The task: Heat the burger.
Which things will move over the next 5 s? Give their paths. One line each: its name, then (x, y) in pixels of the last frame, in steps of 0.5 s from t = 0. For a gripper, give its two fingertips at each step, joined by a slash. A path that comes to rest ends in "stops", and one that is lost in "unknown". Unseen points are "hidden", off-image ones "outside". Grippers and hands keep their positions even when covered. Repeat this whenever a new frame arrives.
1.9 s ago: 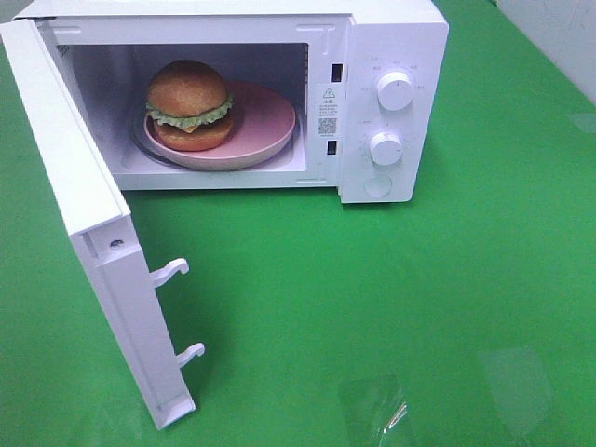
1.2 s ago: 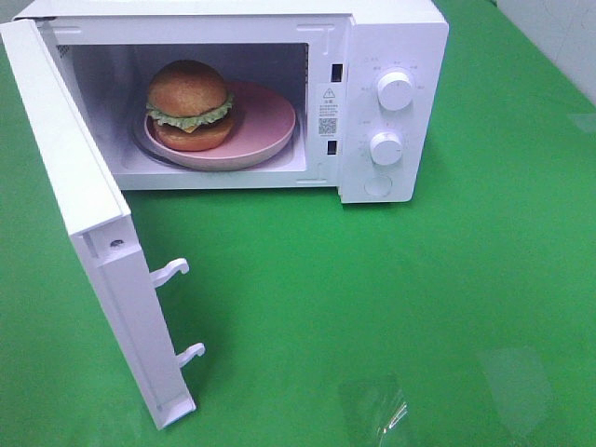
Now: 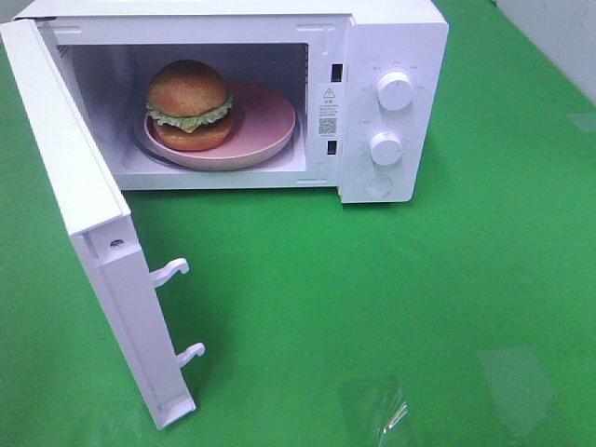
white microwave door: (95, 205) (95, 205) (95, 205) (95, 205) (115, 197) (149, 180) (182, 141) (195, 123) (194, 120) stops
left gripper: outside outside outside outside outside (92, 148)/(98, 155) (139, 130)/(145, 136) (182, 108)/(189, 113) (226, 102)/(233, 106) (264, 99)/(271, 103) (277, 100)/(288, 106)

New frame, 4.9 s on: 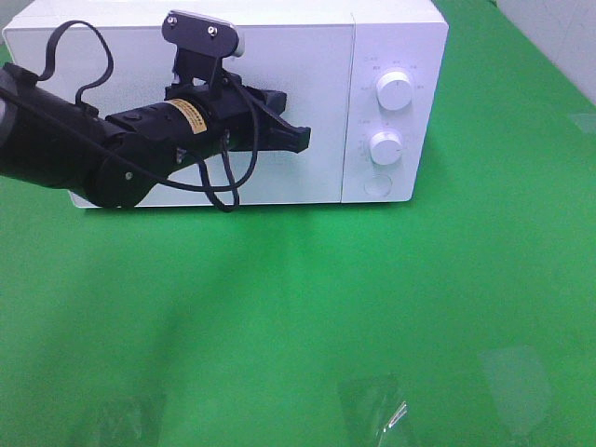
left gripper: (277, 96)/(284, 100) (276, 115)/(302, 132) (222, 183)/(269, 200) outside outside outside outside outside outside outside outside

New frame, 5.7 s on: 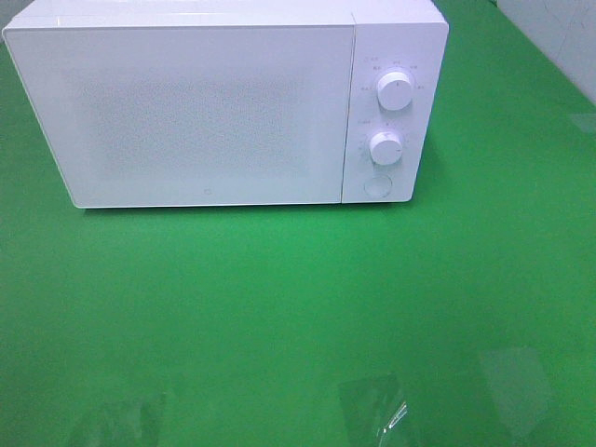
right gripper: outside outside outside (556, 118)/(591, 120) (489, 139)/(559, 141) (422, 147)/(489, 149) (378, 147)/(442, 148) (361, 142)/(424, 143) (354, 136)/(416, 137) (351, 139)/(412, 140) (355, 146)/(409, 146)

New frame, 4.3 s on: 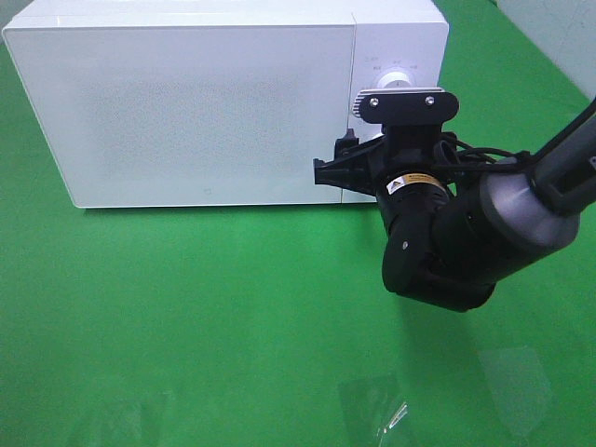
right gripper: (351, 135)/(413, 136) (350, 145)/(412, 146) (363, 146)/(404, 147) (371, 143)/(400, 151) (375, 138)/(397, 158) (379, 135)/(391, 161) (385, 133)/(384, 164) (385, 133)/(384, 164) (385, 133)/(384, 164) (379, 127)/(378, 173) (384, 122)/(384, 180)

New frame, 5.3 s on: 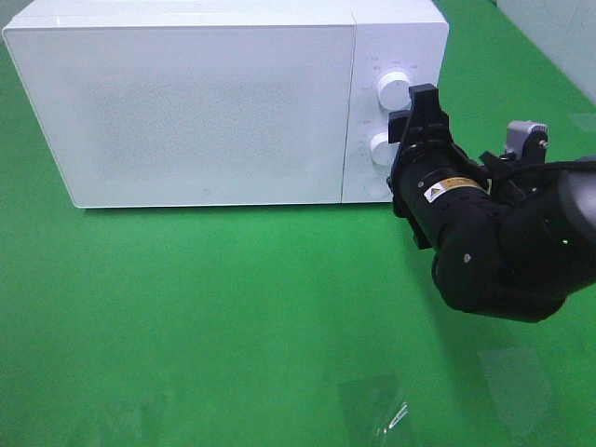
right gripper: (396, 119)/(397, 182) (386, 128)/(418, 177) (374, 139)/(433, 151) (444, 131)/(519, 129) (550, 178)/(583, 174) outside outside outside outside outside outside

